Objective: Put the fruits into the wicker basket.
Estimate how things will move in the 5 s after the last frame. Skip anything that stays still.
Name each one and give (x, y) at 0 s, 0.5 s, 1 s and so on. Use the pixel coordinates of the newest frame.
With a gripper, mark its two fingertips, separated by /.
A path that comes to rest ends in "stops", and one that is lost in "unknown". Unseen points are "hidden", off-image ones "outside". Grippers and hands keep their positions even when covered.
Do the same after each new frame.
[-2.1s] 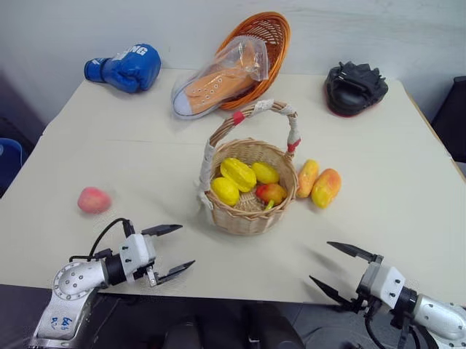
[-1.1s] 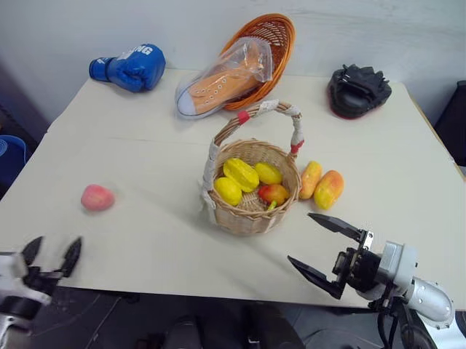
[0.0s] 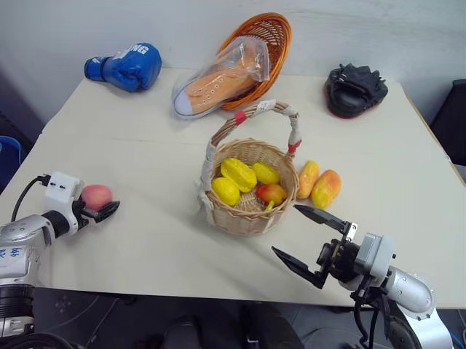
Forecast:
pink peach: (96, 198) (113, 196) (176, 192) (248, 185) (253, 200) (245, 204) (245, 205) (242, 205) stops
slim orange mango: (307, 180) (308, 180) (312, 180) (308, 178) (312, 179) (309, 179) (310, 177) (307, 174) (301, 173) (311, 171) (347, 151)
large orange-yellow mango: (326, 188) (327, 189) (330, 189) (327, 187) (330, 188) (329, 188) (329, 187) (326, 184) (324, 183) (336, 188) (340, 198)
left gripper: (93, 186)/(120, 201) (111, 184)/(133, 202) (183, 179)/(195, 212) (256, 170)/(268, 199) (264, 169)/(277, 207) (188, 168)/(193, 205) (169, 152)/(174, 186) (185, 149)/(190, 182) (189, 148)/(196, 183) (190, 154)/(196, 190) (189, 162)/(190, 200)
right gripper: (293, 206)/(272, 246) (306, 209)/(283, 247) (344, 211)/(315, 242) (349, 209)/(316, 238) (341, 202)/(308, 230) (375, 208)/(340, 228) (359, 187)/(336, 198) (308, 155)/(304, 159) (292, 160)/(288, 165) (297, 157)/(294, 164) (331, 135)/(323, 139)

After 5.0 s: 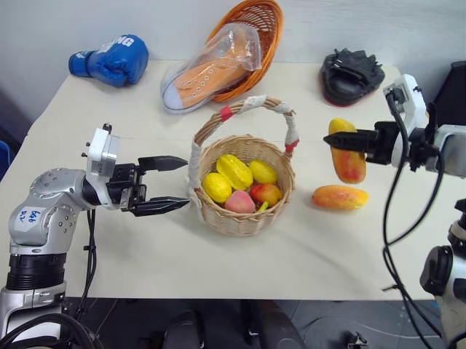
pink peach: (240, 204) (232, 196) (237, 195) (243, 196) (239, 197) (244, 197) (245, 197) (242, 197) (240, 197) (240, 196) hidden
slim orange mango: (347, 151) (263, 163) (246, 167) (246, 171) (240, 173) (244, 173) (246, 173) (243, 173) (242, 171) (240, 170) (237, 173)
large orange-yellow mango: (340, 198) (331, 198) (336, 198) (342, 200) (338, 198) (344, 200) (349, 202) (320, 185) (267, 162) (241, 187) (232, 193)
wicker basket with handle: (243, 174) (232, 166) (236, 166) (241, 168) (236, 169) (242, 169) (243, 169) (239, 169) (236, 168) (235, 167) (231, 171)
left gripper: (189, 162)/(190, 200) (181, 163)/(185, 201) (179, 166)/(184, 203) (176, 168)/(182, 205) (176, 169)/(181, 206) (178, 168)/(183, 205) (182, 168)/(186, 206) (183, 169)/(187, 207) (183, 167)/(187, 204) (182, 163)/(187, 200) (180, 162)/(186, 199)
right gripper: (331, 135)/(323, 139) (254, 141)/(240, 158) (298, 164)/(275, 188) (394, 206)/(362, 234) (418, 239)/(385, 263) (354, 184)/(339, 214) (343, 191)/(334, 215) (316, 176)/(303, 199) (269, 144)/(251, 172) (272, 139)/(256, 171) (291, 129)/(277, 153)

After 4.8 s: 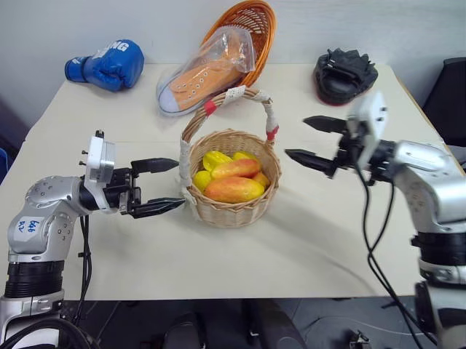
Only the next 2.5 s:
slim orange mango: (236, 170) (237, 178) (273, 180) (355, 170) (402, 165) (400, 167)
large orange-yellow mango: (234, 190) (230, 199) (256, 192) (332, 168) (376, 153) (378, 149)
wicker basket with handle: (231, 167) (231, 176) (269, 176) (354, 164) (402, 158) (401, 160)
left gripper: (180, 163)/(186, 200) (180, 161)/(187, 198) (186, 160)/(194, 196) (200, 160)/(205, 195) (205, 163)/(208, 197) (188, 180)/(191, 213)
right gripper: (303, 120)/(285, 151) (272, 141)/(265, 156) (301, 159)/(298, 167) (390, 164)/(386, 174) (439, 172)/(433, 190) (442, 214)/(415, 244)

